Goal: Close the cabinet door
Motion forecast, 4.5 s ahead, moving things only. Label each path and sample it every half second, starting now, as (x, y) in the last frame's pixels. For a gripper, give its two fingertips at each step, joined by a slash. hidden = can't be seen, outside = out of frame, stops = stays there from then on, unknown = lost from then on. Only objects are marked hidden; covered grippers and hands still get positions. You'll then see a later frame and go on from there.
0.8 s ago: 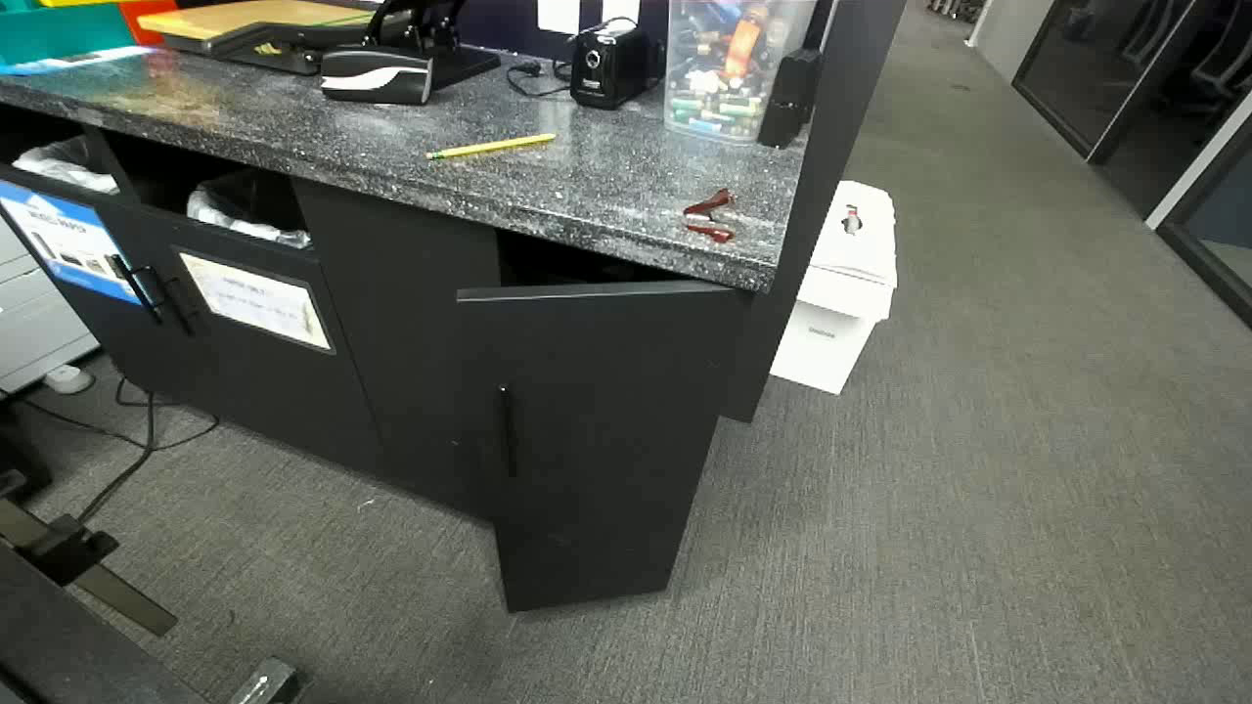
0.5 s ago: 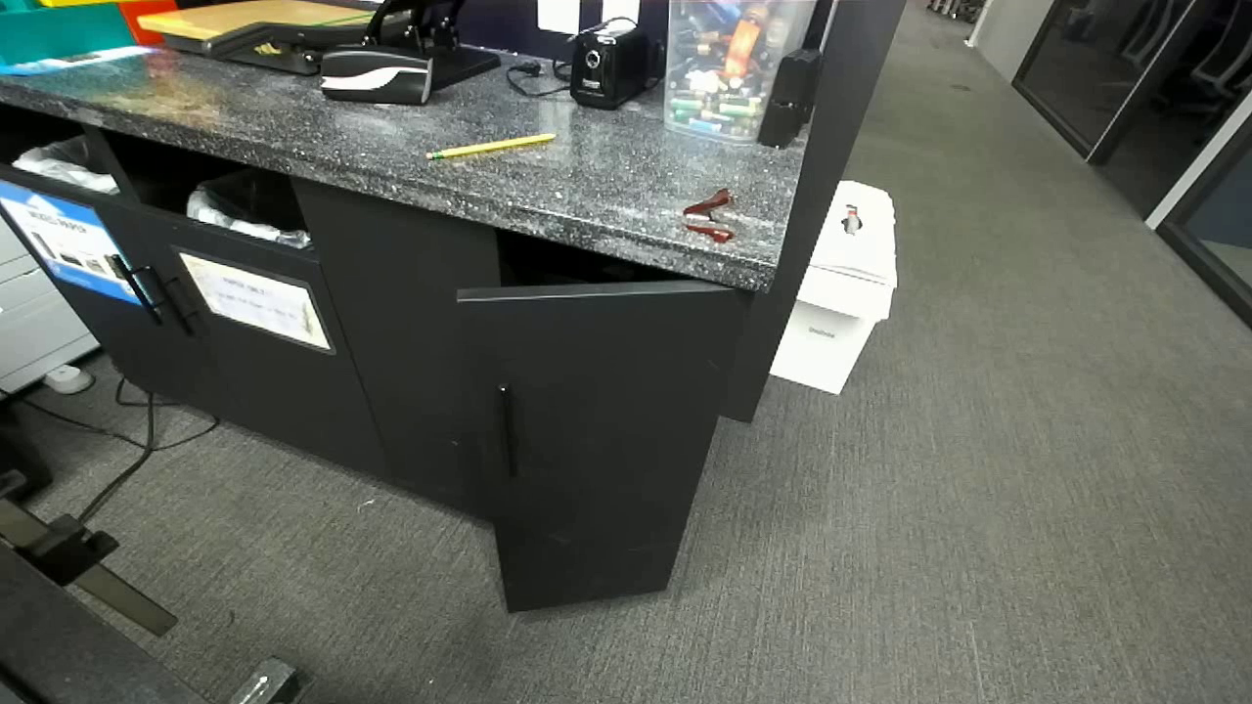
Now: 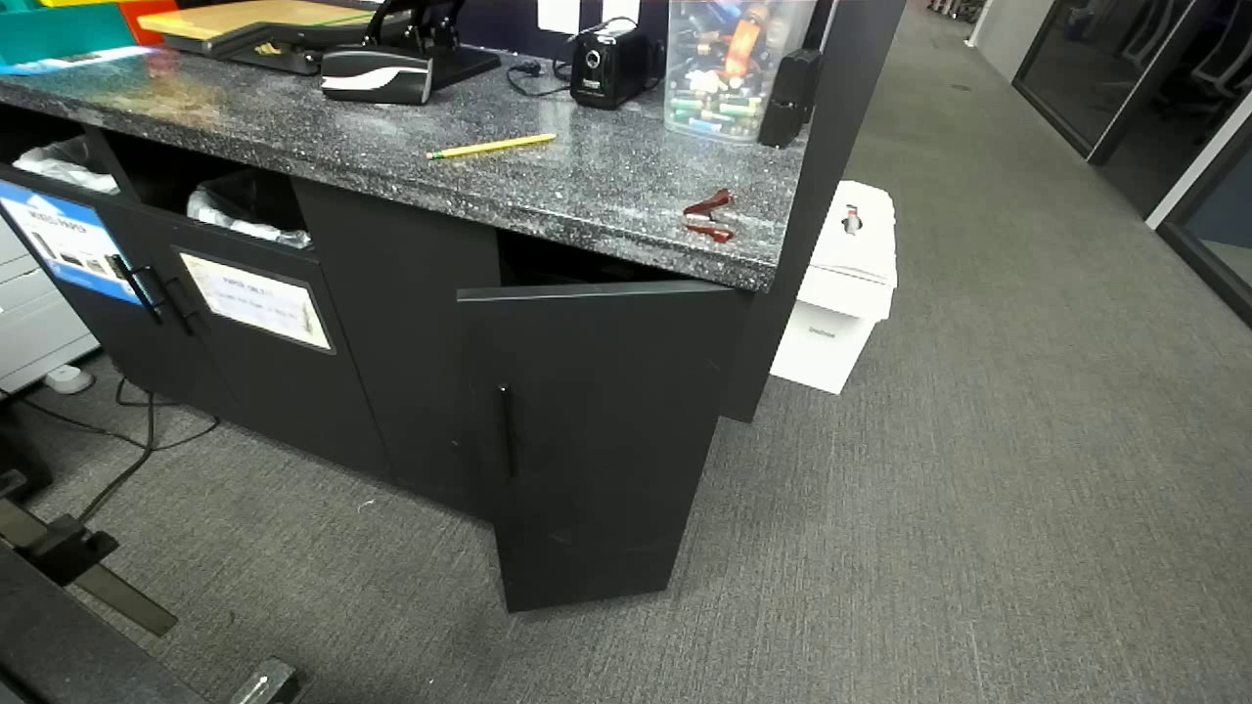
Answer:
black cabinet door: (597, 434) (597, 434) (597, 434) (597, 434) (597, 433) (597, 433) (598, 428) (609, 413) (620, 407) (620, 407)
gripper: outside (461, 252)/(340, 204) (596, 416)/(510, 376) (602, 505)/(526, 475) (573, 522)/(498, 502) (552, 493)/(478, 487) (528, 488)/(487, 488) (542, 406)/(541, 406) (548, 394)/(546, 394) (574, 426)/(536, 423)

